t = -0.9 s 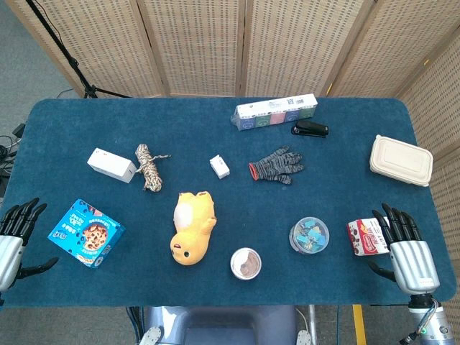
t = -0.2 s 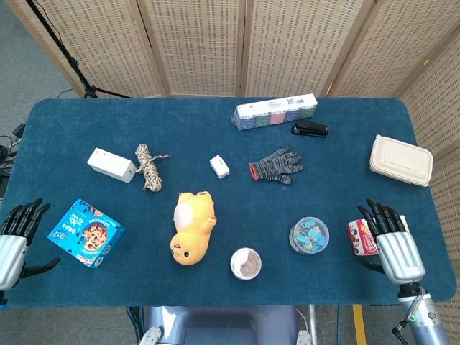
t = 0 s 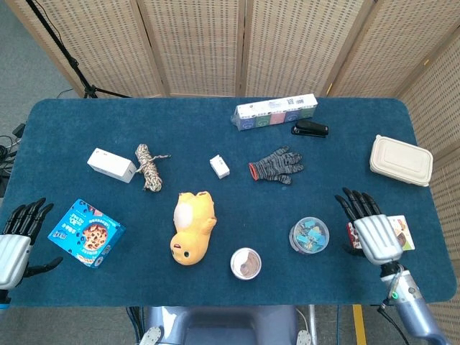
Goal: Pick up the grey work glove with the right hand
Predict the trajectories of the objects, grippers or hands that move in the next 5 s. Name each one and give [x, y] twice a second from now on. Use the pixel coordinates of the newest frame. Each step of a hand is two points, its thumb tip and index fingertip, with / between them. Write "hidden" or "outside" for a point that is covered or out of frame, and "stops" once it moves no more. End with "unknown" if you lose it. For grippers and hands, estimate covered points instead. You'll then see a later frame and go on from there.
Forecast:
grey work glove: [277, 166] [277, 166] [277, 166] [277, 166] [276, 167] [274, 168] [265, 174] [247, 191] [226, 197] [215, 202] [215, 203]
left robot hand: [63, 258]/[54, 204] [69, 254]/[63, 202] [66, 249]/[58, 196] [67, 247]/[59, 195] [68, 247]/[60, 194] [69, 248]/[61, 195] [81, 247]/[81, 194] [107, 249]/[127, 198] [137, 262]/[169, 212] [155, 262]/[188, 211] [160, 259]/[192, 211]
right robot hand: [344, 247]/[336, 196] [303, 208]/[290, 162] [285, 187]/[271, 145] [285, 186]/[272, 147] [283, 184]/[274, 150] [281, 180]/[274, 156] [273, 182]/[267, 163] [258, 199]/[249, 179] [239, 207]/[231, 185] [228, 211]/[220, 193] [224, 212]/[216, 196]

